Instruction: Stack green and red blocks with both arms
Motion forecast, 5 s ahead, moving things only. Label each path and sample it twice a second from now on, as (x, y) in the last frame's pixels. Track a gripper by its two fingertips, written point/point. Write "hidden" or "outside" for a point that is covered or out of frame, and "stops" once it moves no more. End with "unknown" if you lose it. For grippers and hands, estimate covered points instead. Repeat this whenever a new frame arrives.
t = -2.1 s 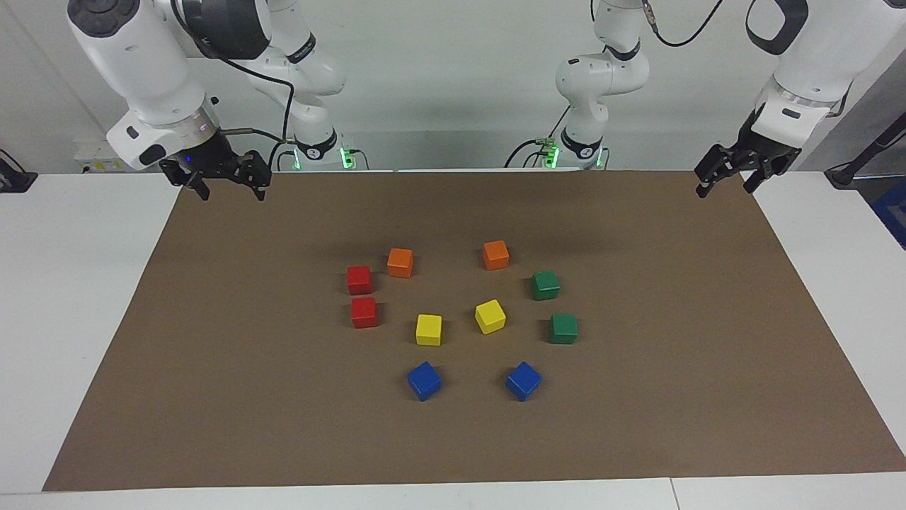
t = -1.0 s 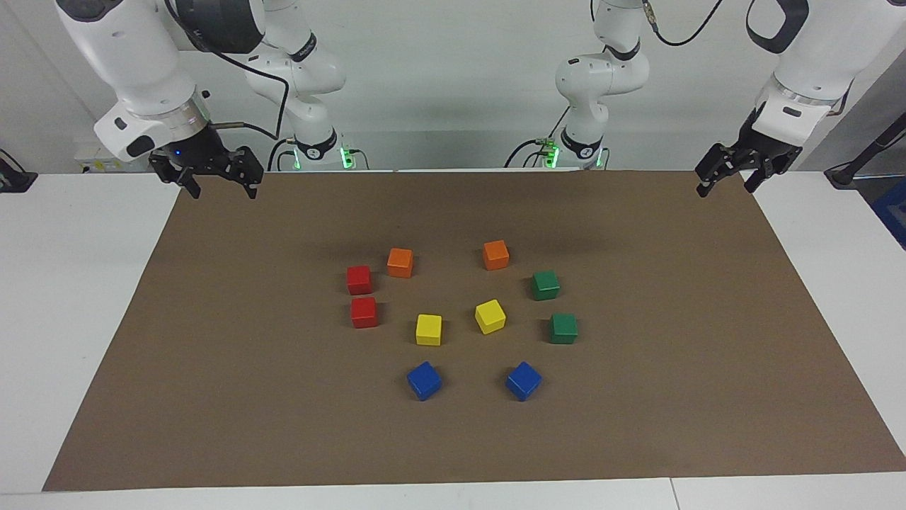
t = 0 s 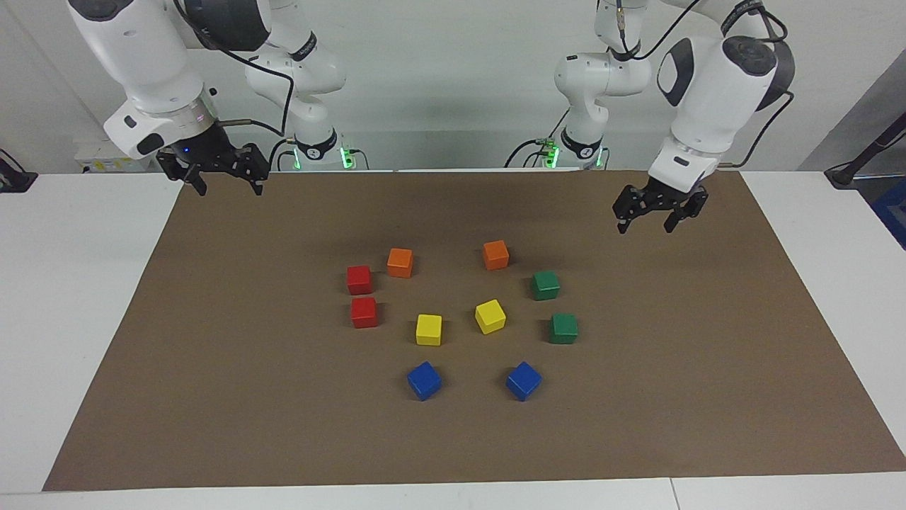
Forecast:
red block: (360, 281) (360, 281) (360, 281) (360, 281) (360, 281) (360, 281) (352, 279) (323, 275) (267, 291) (253, 298) (254, 301)
green block: (545, 285) (545, 285) (545, 285) (545, 285) (545, 285) (544, 285) (554, 286) (598, 284) (686, 273) (704, 274) (698, 279)
robot's left gripper: (625, 230)/(668, 228) (583, 239)/(624, 239) (549, 261)/(588, 261) (530, 270)/(567, 269) (524, 276)/(560, 275) (522, 285)/(556, 284) (531, 291)/(551, 291) (562, 291)/(583, 290) (680, 275)/(702, 273) (690, 274)/(711, 273) (684, 284)/(704, 283)
robot's right gripper: (205, 191)/(256, 191) (250, 209)/(300, 210) (317, 250)/(362, 251) (327, 266)/(368, 266) (332, 270)/(371, 270) (338, 273)/(376, 272) (341, 276)/(375, 275) (331, 273)/(354, 273) (242, 292)/(267, 289) (243, 297)/(266, 294) (242, 300)/(265, 297)

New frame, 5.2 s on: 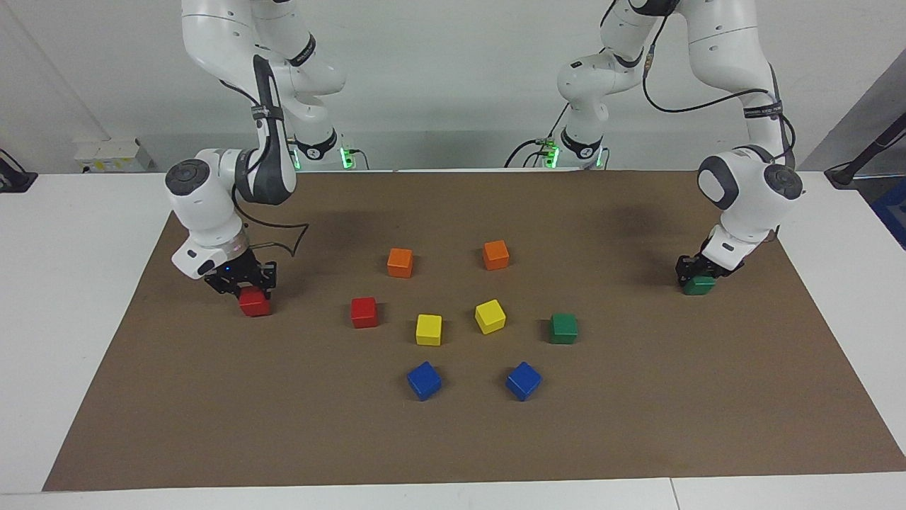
red block: (364, 312) (364, 312) (364, 312) (364, 312) (364, 312) (364, 312) (364, 312) (364, 312) (315, 276) (250, 274) (242, 283)
green block: (563, 329) (563, 329) (563, 329) (563, 329) (563, 329) (563, 329) (563, 329) (572, 327) (653, 291) (717, 270) (716, 268)
robot's left gripper: (684, 284)/(704, 283) (683, 281)/(718, 281) (693, 276)/(736, 278) (602, 290)/(646, 296) (554, 324)/(594, 332) (551, 329)/(591, 337) (548, 330)/(586, 337) (555, 330)/(578, 334) (637, 295)/(663, 297) (716, 269)/(740, 272) (703, 270)/(726, 273)
robot's right gripper: (243, 300)/(266, 297) (239, 299)/(271, 296) (231, 291)/(272, 286) (277, 264)/(322, 262) (338, 287)/(381, 288) (340, 302)/(381, 301) (341, 308)/(382, 303) (346, 316)/(382, 312) (316, 286)/(340, 284) (227, 272)/(253, 268) (235, 288)/(260, 284)

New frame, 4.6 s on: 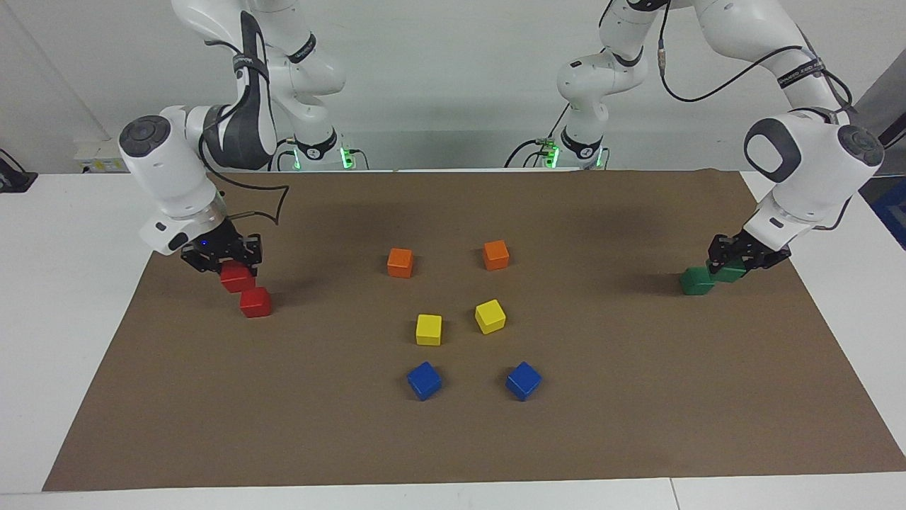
red block: (236, 276) (243, 285) (241, 289) (244, 289) stops
green block: (728, 268) (713, 268) (709, 266) stops
robot's left gripper: (715, 270)/(739, 273) (703, 270)/(725, 272) (699, 271)/(720, 271) (697, 271)/(718, 271) (696, 272)/(719, 272) (701, 268)/(739, 268) (734, 251)/(777, 251) (735, 221)/(781, 220) (722, 189)/(767, 188) (705, 191)/(749, 188) (708, 194)/(753, 191)
robot's right gripper: (227, 277)/(253, 273) (235, 289)/(260, 285) (232, 293)/(257, 290) (236, 293)/(260, 290) (237, 292)/(261, 290) (238, 292)/(262, 289) (236, 295)/(260, 292) (237, 295)/(261, 292) (236, 295)/(260, 292) (226, 293)/(267, 288) (224, 283)/(267, 278)

